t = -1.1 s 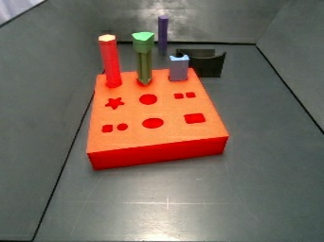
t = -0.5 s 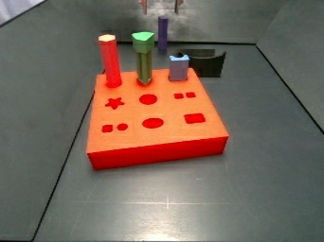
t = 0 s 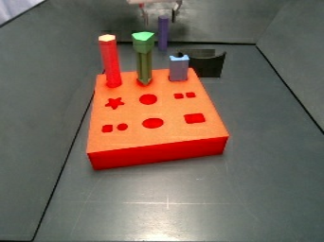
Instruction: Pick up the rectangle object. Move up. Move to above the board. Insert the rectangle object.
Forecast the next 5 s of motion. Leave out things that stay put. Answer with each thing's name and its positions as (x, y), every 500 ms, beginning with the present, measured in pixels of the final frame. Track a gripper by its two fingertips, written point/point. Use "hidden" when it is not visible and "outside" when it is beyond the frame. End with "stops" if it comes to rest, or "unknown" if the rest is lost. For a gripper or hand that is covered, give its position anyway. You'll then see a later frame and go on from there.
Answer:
purple rectangular peg: (163, 33) (162, 33) (161, 33) (161, 30) (159, 18) (152, 5) (148, 0) hidden hidden hidden hidden
gripper: (173, 23)/(149, 26) (166, 26)/(156, 28) (166, 25)/(156, 27) (167, 24)/(156, 25) (167, 9)/(155, 10) outside outside outside outside outside outside

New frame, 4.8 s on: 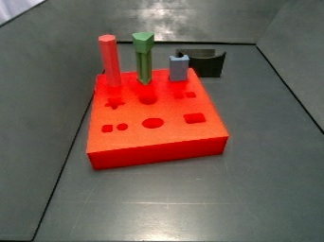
purple rectangular peg: hidden hidden (149, 4) (162, 23) (174, 40) (188, 54) (201, 70) (203, 80) (200, 86) (198, 93) (200, 104)
gripper: outside outside outside (185, 11)/(160, 7) (190, 33)/(171, 25) (203, 48)/(188, 39) (220, 70)/(208, 59) (216, 81)/(206, 68) (212, 85)/(204, 72) (210, 94)/(203, 81) (213, 105)/(206, 92)

